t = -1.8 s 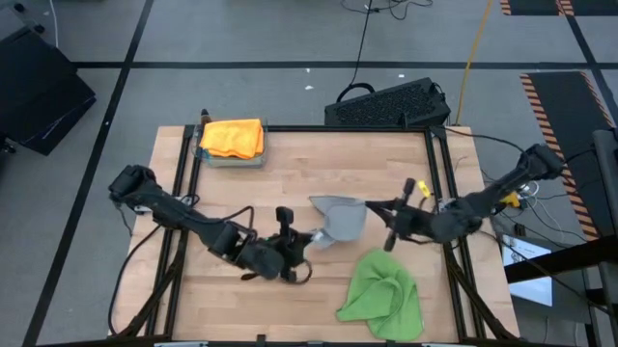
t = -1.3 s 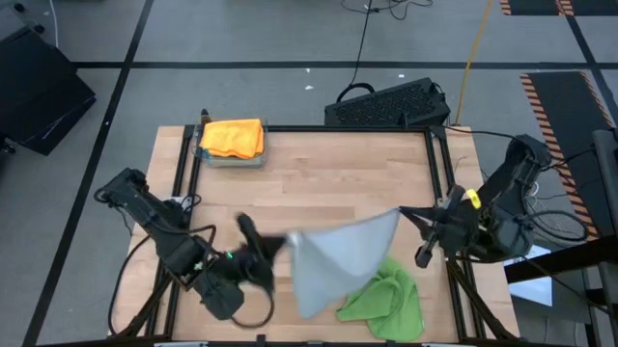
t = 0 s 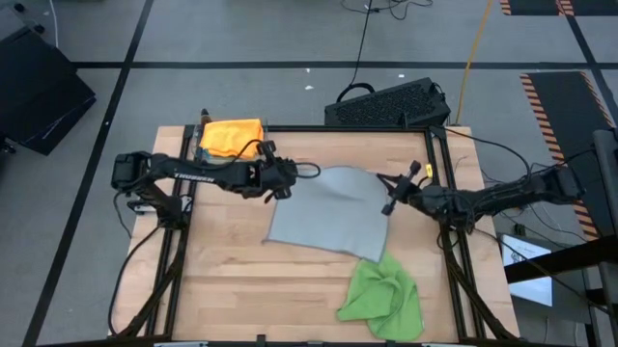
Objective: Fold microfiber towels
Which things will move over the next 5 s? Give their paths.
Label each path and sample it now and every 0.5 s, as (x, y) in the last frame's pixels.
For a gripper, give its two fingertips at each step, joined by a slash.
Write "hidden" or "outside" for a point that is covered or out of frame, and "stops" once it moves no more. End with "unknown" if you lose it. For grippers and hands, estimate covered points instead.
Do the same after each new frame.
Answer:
light blue microfiber towel: (331, 212) (329, 211) (327, 210) (325, 221) stops
robot's left gripper: (286, 161)/(286, 161) (283, 161)/(283, 162) (287, 166)/(288, 166) (280, 188)/(280, 189) (281, 206)/(281, 207) (281, 213)/(281, 214) (278, 206)/(279, 206) (280, 206)/(280, 207) (280, 204)/(280, 205) (280, 209)/(280, 210) (280, 212)/(280, 213)
robot's right gripper: (377, 175)/(377, 175) (377, 180)/(377, 180) (376, 177)/(376, 177) (370, 216)/(370, 216) (373, 236)/(373, 236) (379, 245)/(379, 245) (381, 250)/(381, 250) (380, 254)/(380, 254) (377, 255)/(377, 254) (379, 261)/(377, 256) (382, 265)/(379, 258)

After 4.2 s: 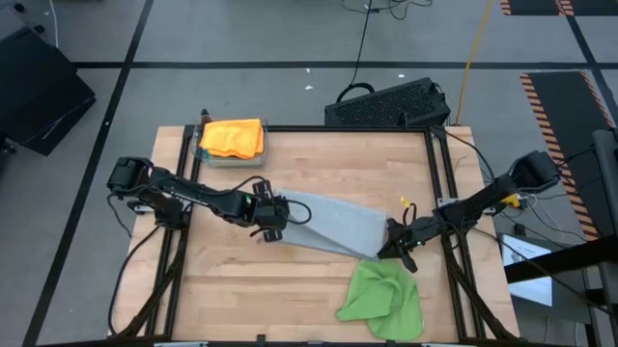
robot's left gripper: (280, 207)/(280, 208) (280, 210)/(280, 210) (280, 217)/(280, 217) (277, 226)/(277, 226) (274, 229)/(274, 233) (267, 228)/(269, 235) (268, 225)/(270, 234) (268, 228)/(271, 236) (264, 233)/(264, 233) (259, 231)/(260, 236) (275, 224)/(278, 232)

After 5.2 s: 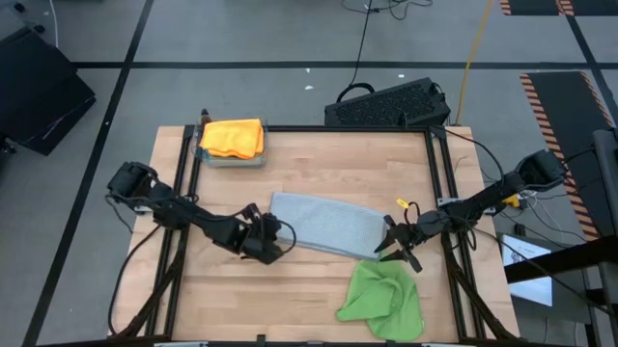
robot's left gripper: (277, 225)/(279, 228) (272, 233)/(272, 234) (280, 219)/(281, 220) (274, 219)/(275, 220) (274, 215)/(274, 216) (267, 241)/(271, 245) (256, 242)/(266, 244) (258, 237)/(267, 241) (256, 234)/(262, 244) (262, 230)/(264, 244) (265, 234)/(265, 245)
robot's right gripper: (379, 260)/(375, 253) (377, 258)/(374, 250) (367, 243)/(367, 241) (368, 246)/(368, 246) (367, 250)/(367, 250) (367, 247)/(367, 247) (367, 247)/(367, 247) (367, 247)/(367, 247) (368, 247)/(368, 247) (365, 241)/(365, 241) (364, 240)/(364, 240)

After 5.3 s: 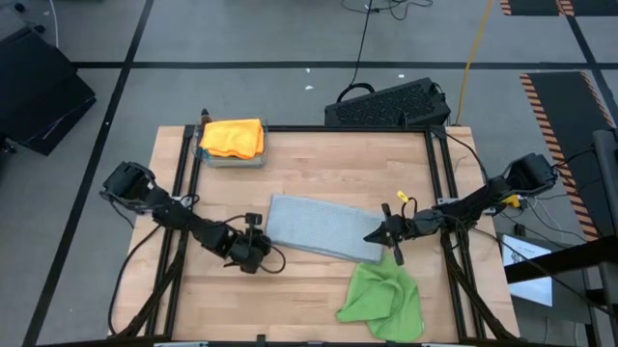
robot's left gripper: (265, 236)/(265, 241) (268, 238)/(268, 238) (276, 245)/(276, 245) (276, 246)/(276, 246) (278, 244)/(278, 246) (267, 235)/(269, 252) (275, 233)/(276, 243) (280, 239)/(280, 239) (284, 240)/(284, 240) (284, 241)/(285, 242) (278, 239)/(279, 250)
robot's right gripper: (363, 239)/(363, 239) (340, 232)/(340, 231) (292, 253)/(293, 240) (282, 248)/(284, 232) (283, 239)/(283, 239) (283, 239)/(283, 239) (282, 240)/(282, 240) (284, 250)/(285, 241) (279, 246)/(281, 234) (279, 238)/(279, 238) (293, 248)/(293, 247)

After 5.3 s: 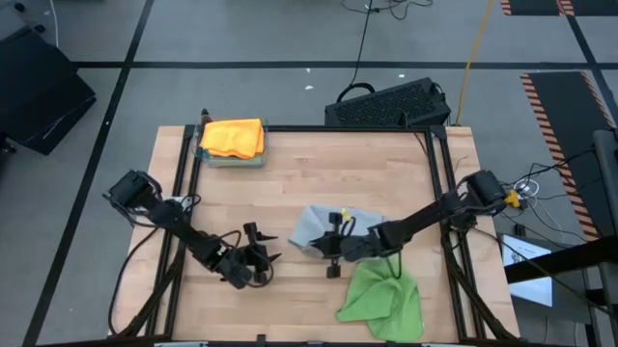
light blue microfiber towel: (338, 232) (341, 232) (343, 232) (348, 227) (331, 179) (331, 187) (337, 212) (340, 220) stops
robot's left gripper: (278, 238)/(281, 253) (296, 226)/(299, 241) (300, 222)/(303, 231) (305, 217)/(306, 218) (308, 146)/(308, 146) (307, 172)/(307, 172) (316, 232)/(316, 233) (322, 211)/(322, 212) (323, 196)/(323, 197) (320, 187)/(321, 192) (321, 191)/(323, 200)
robot's right gripper: (309, 244)/(309, 243) (317, 221)/(317, 221) (317, 216)/(317, 216) (323, 206)/(323, 206) (341, 143)/(341, 143) (347, 171)/(347, 171) (352, 232)/(352, 232) (357, 212)/(357, 212) (358, 197)/(358, 197) (357, 194)/(359, 191) (360, 199)/(363, 191)

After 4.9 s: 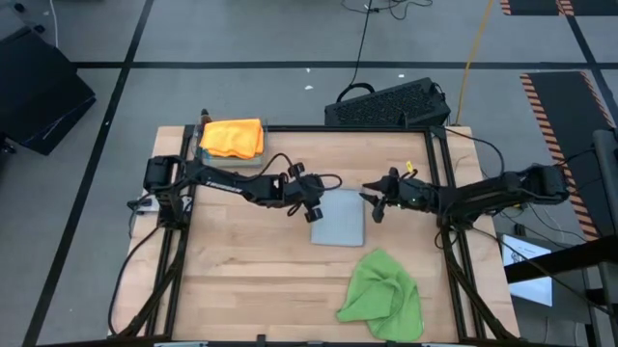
light blue microfiber towel: (338, 217) (338, 217) (338, 217) (338, 217) (337, 218) (336, 219) (337, 220) (338, 232) (334, 238) (330, 234) (330, 232)
robot's left gripper: (319, 185)/(322, 193) (322, 229)/(323, 242) (319, 230)/(319, 243) (319, 236)/(318, 239) (320, 234)/(320, 234) (320, 228)/(320, 229) (320, 229)/(320, 229) (318, 242)/(318, 243) (321, 242)/(321, 243) (310, 222)/(310, 223) (309, 214)/(311, 218)
robot's right gripper: (359, 192)/(362, 185) (364, 241)/(364, 230) (360, 250)/(359, 237) (355, 251)/(355, 237) (354, 254)/(354, 237) (355, 256)/(355, 240) (351, 246)/(352, 239) (351, 253)/(351, 253) (354, 253)/(354, 253) (347, 231)/(348, 231) (347, 224)/(347, 219)

